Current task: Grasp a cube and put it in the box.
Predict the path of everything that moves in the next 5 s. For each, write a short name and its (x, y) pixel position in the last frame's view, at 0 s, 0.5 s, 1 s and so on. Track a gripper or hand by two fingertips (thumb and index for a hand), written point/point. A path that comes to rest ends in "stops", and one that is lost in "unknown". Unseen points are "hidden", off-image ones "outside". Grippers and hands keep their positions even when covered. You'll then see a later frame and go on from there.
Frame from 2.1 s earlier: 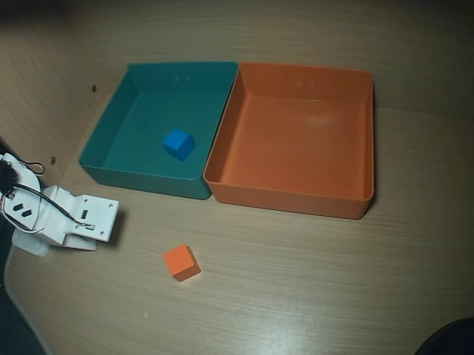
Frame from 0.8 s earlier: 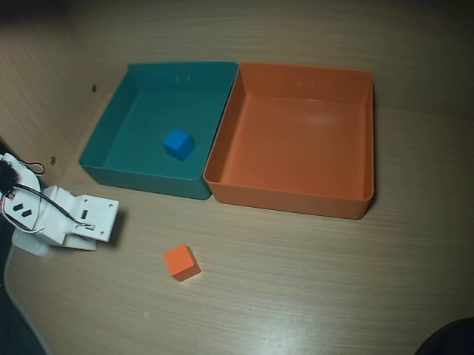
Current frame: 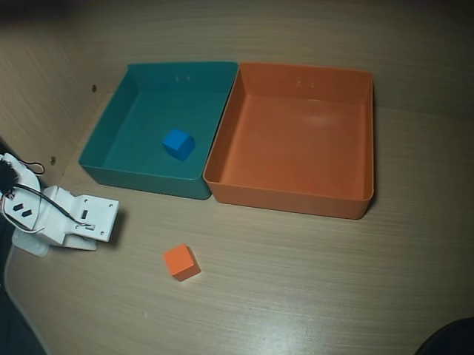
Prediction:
gripper: (96, 252)/(96, 252) (96, 252)/(96, 252) (96, 252)/(96, 252) (91, 246)/(91, 246) (104, 206)/(104, 206) (129, 215)/(129, 215) (167, 227)/(167, 227) (172, 259)/(172, 259) (172, 274)/(167, 250) (173, 274)/(159, 218) (190, 292)/(176, 236)

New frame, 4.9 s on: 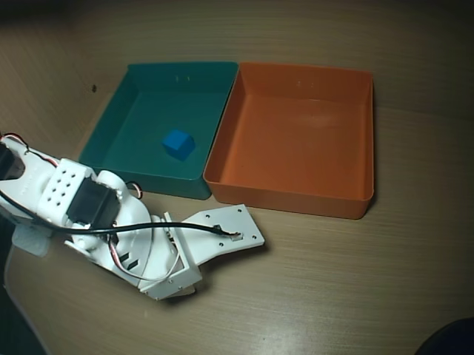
orange cube: hidden hidden hidden hidden (198, 255) (213, 181) (232, 120) (265, 111) (277, 128) (288, 152) (288, 152)
gripper: (191, 289)/(176, 233) (190, 292)/(176, 236) (193, 295)/(187, 274) (195, 296)/(189, 275) (194, 284)/(190, 260) (200, 220)/(199, 197) (251, 136)/(247, 114) (280, 121)/(273, 103) (285, 137)/(278, 119) (281, 135)/(264, 94) (284, 137)/(272, 108)

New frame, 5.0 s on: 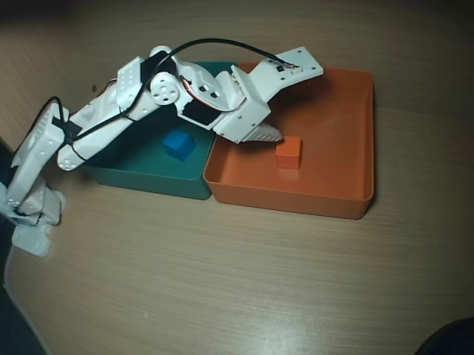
orange cube: (288, 152) (288, 152) (288, 152) (288, 152) (288, 152) (288, 152) (290, 153) (292, 152) (274, 166) (199, 279) (202, 270)
human hand: outside outside outside outside outside outside outside (284, 170)/(299, 135) (273, 181)/(277, 147) (193, 297)/(211, 266) outside
gripper: (284, 137)/(272, 108) (283, 136)/(283, 136) (233, 140)/(233, 140) (96, 207)/(96, 207) (75, 215)/(75, 215) (81, 217)/(81, 217) stops

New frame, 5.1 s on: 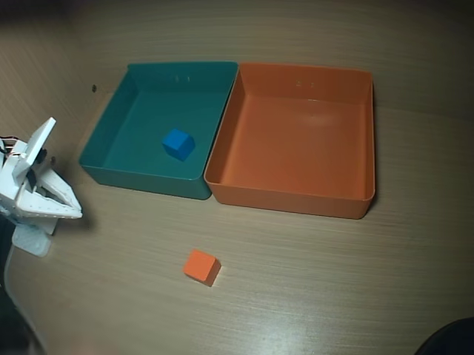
gripper: (82, 216)/(82, 216) (81, 218)/(81, 218) (86, 222)/(86, 222) (117, 226)/(117, 226) (153, 273)/(180, 219) (174, 290)/(201, 234) (189, 296)/(211, 244) (195, 290)/(214, 239) (195, 290)/(214, 239) (205, 295)/(219, 257) (206, 293)/(215, 270)

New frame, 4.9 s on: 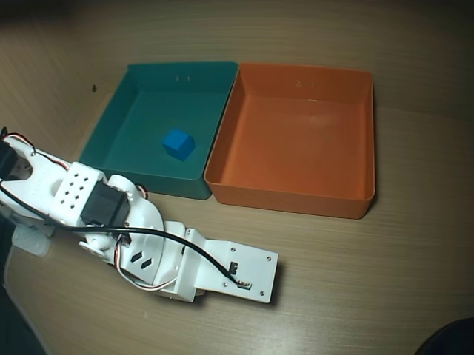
orange cube: hidden (204, 263) (206, 190) (232, 139) (257, 130) (271, 140) (286, 150) stops
gripper: (206, 293)/(215, 270) (208, 282)/(218, 254) (212, 214)/(218, 185) (239, 137)/(237, 114) (277, 129)/(270, 110) (287, 134)/(280, 116) (283, 134)/(267, 92) (285, 135)/(271, 97) (285, 135)/(285, 135) (285, 135)/(285, 135) (250, 131)/(250, 131)

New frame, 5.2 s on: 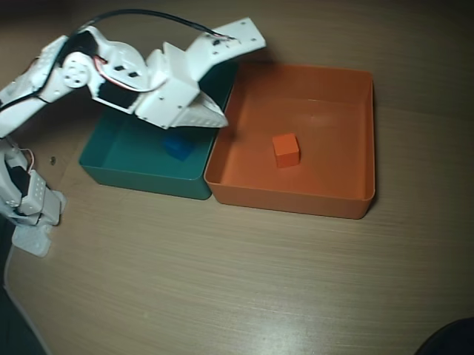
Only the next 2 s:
gripper: (227, 121)/(227, 121) (161, 112)/(161, 112) (112, 135)/(112, 135) (101, 162)/(101, 162) (93, 199)/(93, 199)

